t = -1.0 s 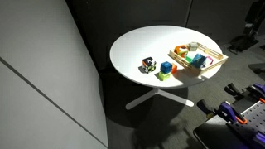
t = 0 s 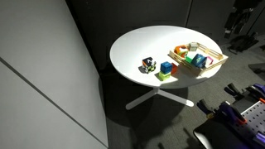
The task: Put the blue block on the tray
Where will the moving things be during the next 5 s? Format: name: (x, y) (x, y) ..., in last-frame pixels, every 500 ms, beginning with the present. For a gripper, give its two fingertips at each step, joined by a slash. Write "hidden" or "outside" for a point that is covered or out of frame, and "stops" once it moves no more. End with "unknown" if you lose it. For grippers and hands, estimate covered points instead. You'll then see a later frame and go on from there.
gripper: (236, 34)/(227, 38) (218, 36)/(208, 41) (213, 37)/(204, 42) (213, 38)/(203, 43) (203, 43)/(194, 49) (190, 47)/(182, 53) (178, 50)/(169, 56) (171, 55)/(162, 60) (170, 60)/(160, 65) (171, 63)/(161, 68) (169, 65)/(163, 69)

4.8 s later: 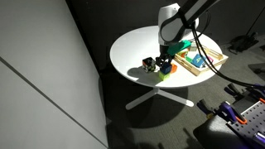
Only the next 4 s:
small blue block: (166, 68) (168, 64) (180, 56) (195, 50) (206, 51) (210, 54) (212, 56) stops
gripper: (170, 65)/(162, 69) (171, 63)/(165, 66) (182, 54)/(176, 56) (199, 49)/(193, 51) (212, 47)/(205, 49) (216, 44)/(204, 48) (211, 45)/(200, 47) (213, 42)/(202, 44) (217, 36)/(204, 40)

